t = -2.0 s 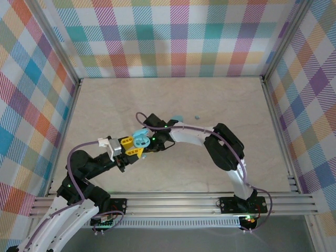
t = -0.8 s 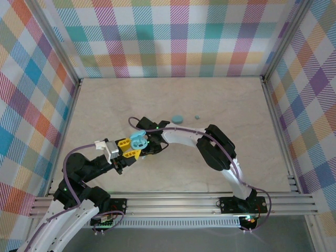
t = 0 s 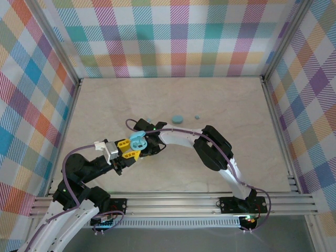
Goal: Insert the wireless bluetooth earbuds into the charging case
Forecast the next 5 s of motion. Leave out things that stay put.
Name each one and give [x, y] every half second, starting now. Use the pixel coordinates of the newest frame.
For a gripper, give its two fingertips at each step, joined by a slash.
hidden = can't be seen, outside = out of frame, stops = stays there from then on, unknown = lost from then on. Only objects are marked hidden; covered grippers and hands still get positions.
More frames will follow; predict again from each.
light blue earbud charging case: [138, 141] [139, 139] [153, 132] [164, 126] [169, 123] stops
light blue earbud: [143, 156] hidden hidden hidden [182, 127] [176, 126] [171, 126] [168, 125] hidden hidden hidden
robot's left gripper: [136, 143]/[140, 149] [138, 141]/[141, 147] [152, 134]/[155, 140] [162, 127]/[165, 133] [167, 124]/[169, 130] stops
robot's right gripper: [142, 156]/[144, 155] [153, 147]/[155, 147] [175, 130]/[177, 130] [187, 126]/[189, 126] [185, 124]/[186, 124] [176, 121]/[177, 121] [171, 124]/[172, 124] [168, 123]/[170, 123] [166, 124]/[170, 123] stops

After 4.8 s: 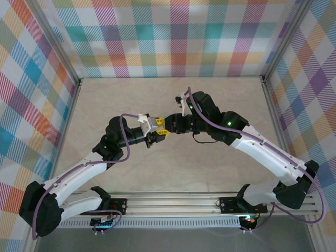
light blue earbud charging case: [170, 123] [167, 121] [164, 120] [160, 122] [159, 120] [158, 117] [157, 111] [161, 106] [162, 105] [164, 106] [179, 113]
robot's left gripper: [167, 124]/[170, 130] [165, 123]/[168, 129] [162, 123]/[165, 128] [158, 125]/[161, 130] [158, 124]/[161, 130] [155, 121]/[159, 126] [153, 111]/[157, 117] [159, 107]/[163, 112] [161, 106]/[164, 111] [160, 104]/[166, 112] [148, 102]/[163, 117]
robot's right gripper: [165, 123]/[170, 122] [165, 123]/[171, 122] [169, 110]/[175, 109] [162, 107]/[167, 107] [156, 113]/[161, 113] [176, 107]/[183, 109] [167, 105]/[171, 110] [164, 104]/[167, 110] [162, 103]/[164, 108] [162, 103]/[163, 106] [182, 103]/[185, 105]

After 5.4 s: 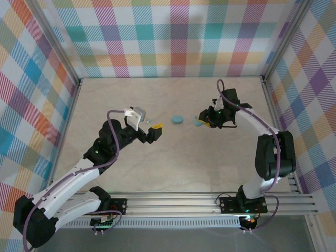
light blue earbud charging case: [199, 122] [212, 129] [213, 129] [214, 129] [214, 129] [214, 129] [214, 129] [214, 129] [214, 129] hidden [214, 129]
light blue earbud charging case: [177, 119] [177, 119] [177, 119] [177, 119] [177, 119] [177, 119] [177, 119] [177, 121] [175, 131] [174, 139] [170, 136]
robot's left gripper: [145, 111]/[162, 124] [146, 117]/[163, 125] [139, 114]/[156, 120] [136, 119]/[153, 123] [144, 125]/[158, 133] [144, 131]/[159, 136] [141, 130]/[156, 131] [139, 129]/[154, 129] [135, 127]/[151, 129] [135, 130]/[150, 134] [143, 124]/[153, 138]
robot's right gripper: [199, 119]/[202, 122] [210, 126]/[213, 128] [210, 128]/[216, 133] [213, 123]/[221, 127] [186, 115]/[194, 111] [178, 118]/[182, 108] [177, 125]/[179, 115] [177, 126]/[178, 118] [176, 132]/[177, 126] [174, 147]/[174, 141] [169, 139]/[169, 132]

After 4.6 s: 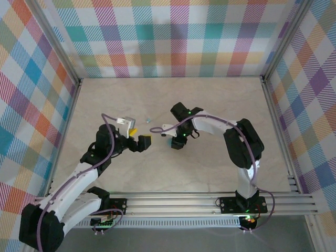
light blue earbud charging case: [173, 141] [170, 135] [169, 136] [169, 140] [169, 140] [169, 139] [169, 138] [170, 137] [170, 137] [168, 136] [167, 135]
robot's left gripper: [137, 130]/[151, 136] [144, 123]/[154, 139] [160, 131]/[163, 147] [165, 134]/[168, 148] [166, 134]/[168, 147] [167, 135]/[169, 146] [169, 138]/[169, 144] [169, 138]/[170, 143] [167, 137]/[168, 142] [163, 135]/[164, 140] [163, 135]/[164, 140]
robot's right gripper: [173, 146]/[174, 140] [169, 138]/[170, 132] [171, 144]/[170, 136] [171, 146]/[170, 138] [171, 146]/[170, 138] [172, 146]/[170, 137] [172, 144]/[171, 136] [172, 144]/[171, 135] [173, 143]/[173, 128] [173, 139]/[174, 124] [170, 139]/[171, 124]

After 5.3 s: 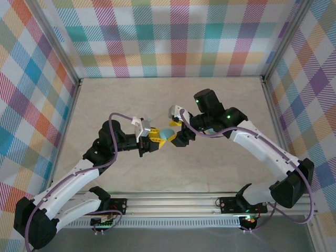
light blue earbud charging case: [167, 134] [165, 130] [165, 130] [165, 130] [163, 127] stops
robot's left gripper: [163, 135]/[164, 139] [161, 131]/[163, 136] [161, 130]/[162, 135] [161, 134]/[163, 138] [159, 131]/[161, 135] [158, 129]/[160, 133] [159, 131]/[162, 134] [159, 131]/[162, 135] [159, 132]/[161, 136] stops
robot's right gripper: [169, 139]/[170, 125] [168, 134]/[172, 119] [168, 131]/[172, 117] [169, 124]/[175, 111] [174, 118]/[182, 106] [182, 113]/[191, 107] [191, 119]/[197, 114] [193, 118]/[198, 114] [195, 119]/[198, 116] [195, 119]/[197, 118] [190, 120]/[192, 119]

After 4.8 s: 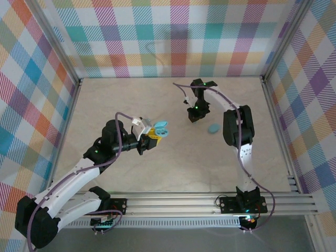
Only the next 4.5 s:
light blue earbud charging case: [161, 129] [160, 128] [160, 124] [160, 125] [160, 126] [160, 126] [160, 127] [158, 127] [154, 127] [150, 128]
light blue earbud: hidden hidden [183, 115] [176, 120] [168, 125] [163, 128] [163, 129] [161, 129] [158, 130] [154, 130]
robot's left gripper: [157, 133]/[160, 137] [156, 131]/[159, 135] [157, 128]/[159, 132] [157, 128]/[159, 133] [157, 129]/[159, 133] [157, 129]/[159, 134] [157, 130]/[159, 135] [157, 130]/[159, 134] [157, 129]/[159, 134] [150, 130]/[153, 135]
robot's right gripper: [193, 121]/[194, 121] [189, 112]/[190, 111] [183, 112]/[184, 111] [168, 124]/[168, 124] [166, 125]/[167, 124] [165, 125]/[166, 125] [165, 127]/[166, 126] [163, 127]/[166, 125] [164, 124]/[167, 122] [168, 116]/[174, 112]

